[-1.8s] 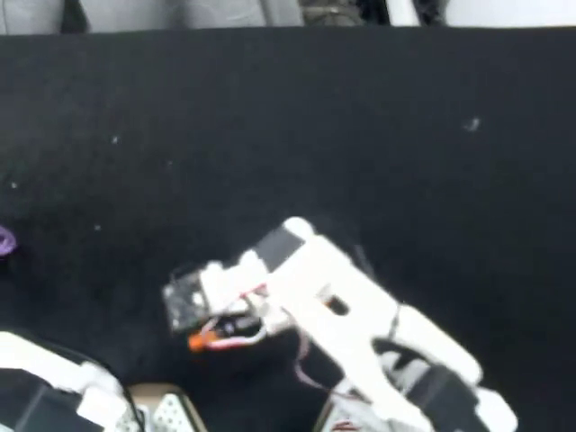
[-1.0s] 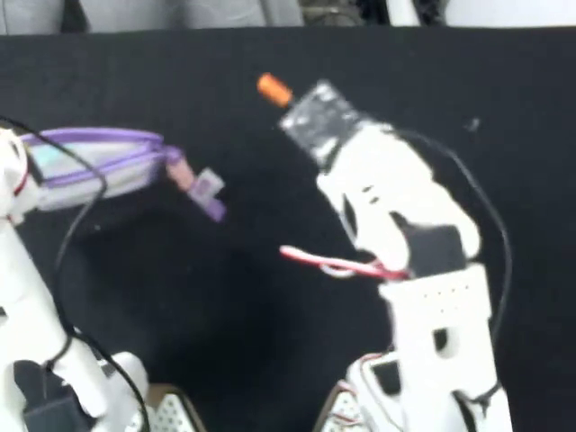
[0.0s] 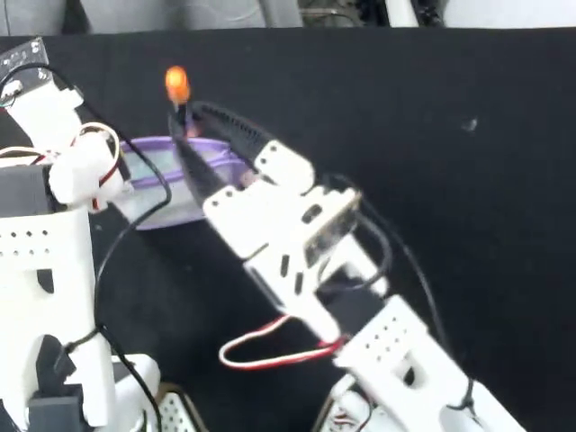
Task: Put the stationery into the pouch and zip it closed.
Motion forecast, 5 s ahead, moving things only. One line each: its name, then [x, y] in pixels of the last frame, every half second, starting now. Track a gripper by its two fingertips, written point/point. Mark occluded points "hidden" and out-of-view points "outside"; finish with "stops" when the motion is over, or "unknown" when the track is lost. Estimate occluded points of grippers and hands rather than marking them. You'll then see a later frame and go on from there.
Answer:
clear pouch with purple zipper: [175, 182] [175, 182] [173, 181] [170, 180] [168, 178] [163, 169] [157, 158] [154, 147] [159, 152] [163, 158] [163, 158]
black marker with orange ends: [184, 104] [172, 128] [171, 141] [178, 148] [184, 155] [181, 151] [177, 143] [178, 140] [183, 141] stops
left gripper: [109, 178]/[116, 171] [109, 178]/[116, 171] [108, 177]/[115, 170] [106, 176]/[113, 169] [104, 175]/[111, 168] [97, 163]/[104, 156] [90, 150]/[97, 142] [82, 144]/[89, 137] [92, 149]/[99, 142] [100, 153]/[107, 146] [100, 154]/[107, 146]
right gripper: [172, 113]/[191, 104] [162, 138]/[179, 124] [161, 146]/[187, 120] [165, 142]/[209, 102] [168, 139]/[231, 84] [197, 119]/[271, 61] [231, 94]/[316, 38] [244, 85]/[334, 29] [233, 109]/[311, 64] [196, 135]/[242, 105] [183, 132]/[210, 111]

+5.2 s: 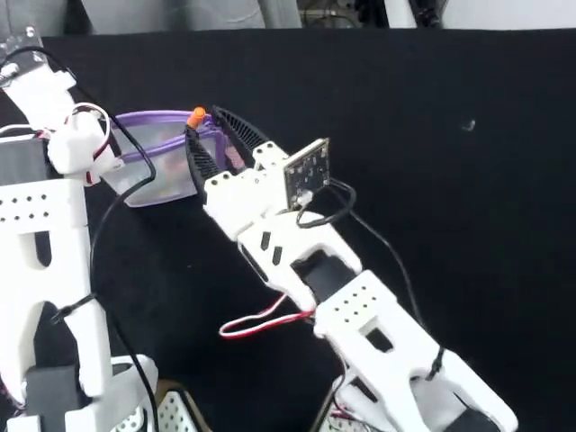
black marker with orange ends: [185, 142] [184, 139] [171, 126] [165, 139] [160, 152] stops
right gripper: [187, 126]/[213, 107] [178, 108]/[190, 100] [158, 90]/[178, 85] [153, 90]/[189, 88] [148, 91]/[199, 92] [162, 96]/[219, 96] [206, 109]/[252, 103] [250, 121]/[286, 110] [236, 131]/[269, 117] [222, 140]/[252, 123] [213, 147]/[243, 128]

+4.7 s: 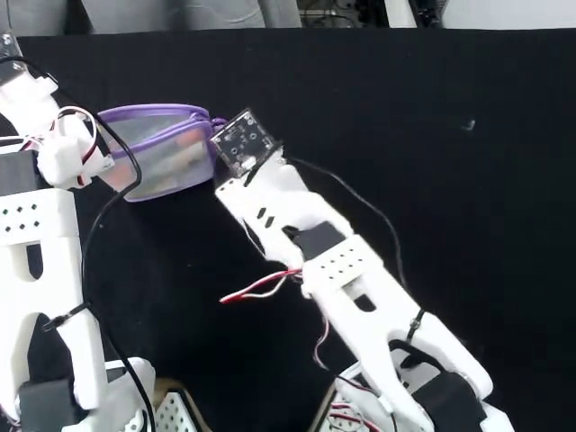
right gripper: [216, 144]/[245, 126] [211, 149]/[242, 129] [206, 154]/[239, 133] [210, 149]/[235, 133] [218, 144]/[236, 129] [213, 145]/[244, 118] [210, 148]/[234, 132] [214, 145]/[231, 133] [216, 143]/[229, 133] [214, 141]/[232, 126] [204, 142]/[228, 118]

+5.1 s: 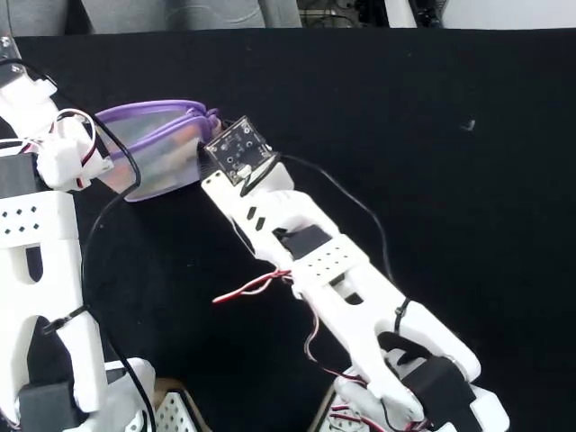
clear pouch with purple zipper: [154, 149] [154, 148] [157, 151] [157, 153] [157, 154] [158, 155] [159, 155] [161, 154] [168, 150] stops
black marker with orange ends: [156, 153] [156, 152] [159, 156] [159, 159] [158, 161] [159, 162] [161, 162] [163, 161] [169, 158] stops
left gripper: [89, 153]/[96, 146] [89, 153]/[96, 146] [91, 151]/[98, 144] [92, 150]/[99, 143] [93, 148]/[100, 142] [94, 147]/[101, 141] [96, 146]/[103, 141] [98, 145]/[106, 140] [107, 143]/[114, 138] stops
right gripper: [200, 143]/[224, 120] [204, 144]/[228, 117] [221, 151]/[250, 128] [218, 156]/[243, 131] [214, 160]/[236, 135] [215, 164]/[234, 142] [217, 167]/[232, 150] [218, 167]/[234, 152] [214, 157]/[239, 132] [214, 158]/[237, 144] [216, 163]/[244, 140]

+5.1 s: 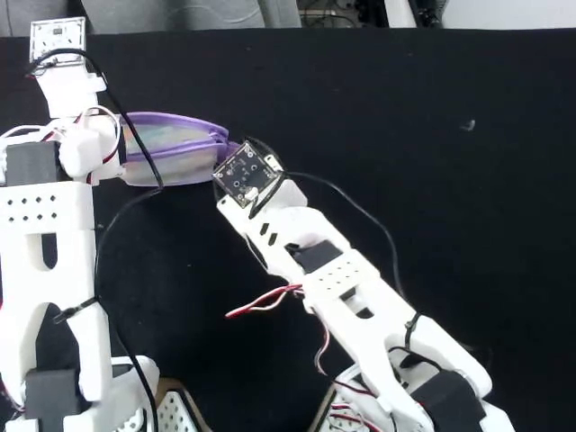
clear pouch with purple zipper: [169, 149] [169, 149] [169, 149] [169, 149] [169, 149] [169, 149] [178, 145] [202, 135] [225, 125] [246, 134] [275, 115]
black marker with orange ends: [171, 158] [171, 158] [171, 158] [171, 158] [171, 158] [171, 158] [180, 153] [204, 142] [227, 131] [249, 134] [274, 114]
left gripper: [110, 142]/[117, 138] [110, 142]/[118, 138] [111, 142]/[118, 138] [110, 142]/[117, 138] [110, 142]/[117, 138] [110, 142]/[117, 138] [119, 138]/[132, 131] [141, 127]/[171, 114] [163, 116]/[209, 98] [169, 95]/[236, 71] [104, 91]/[160, 63]
right gripper: [216, 164]/[247, 138] [219, 169]/[248, 140] [219, 169]/[248, 140] [220, 166]/[243, 144] [220, 165]/[238, 150] [219, 167]/[238, 154] [227, 163]/[245, 151] [247, 148]/[263, 138] [268, 134]/[282, 126] [311, 117]/[323, 112] [320, 70]/[334, 69]

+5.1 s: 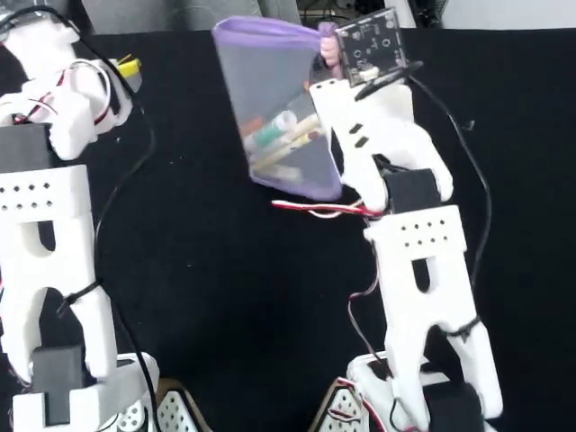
clear pouch with purple zipper: [281, 110] [272, 107] [263, 111] [253, 118] [249, 121] [249, 121] [249, 121] [242, 123] [225, 134] [208, 155] [207, 157]
black marker with orange ends: [279, 108] [276, 109] [270, 115] [262, 126] [258, 131] [258, 131] hidden hidden hidden hidden hidden
left gripper: [88, 92]/[140, 62] [89, 100]/[128, 77] [113, 115]/[154, 100] [152, 136]/[204, 127] [182, 140]/[234, 141] [193, 120]/[251, 126] [208, 101]/[264, 110] [221, 93]/[260, 102] [216, 116]/[232, 120] [197, 156]/[212, 157] [193, 160]/[209, 162]
right gripper: [320, 59]/[335, 59] [293, 47]/[307, 45] [273, 45]/[286, 41] [257, 50]/[270, 45] [251, 54]/[264, 48] [252, 54]/[265, 49] [252, 54]/[265, 49] [254, 56]/[266, 50] [263, 52]/[274, 46] [270, 43]/[282, 38] [261, 42]/[273, 37]

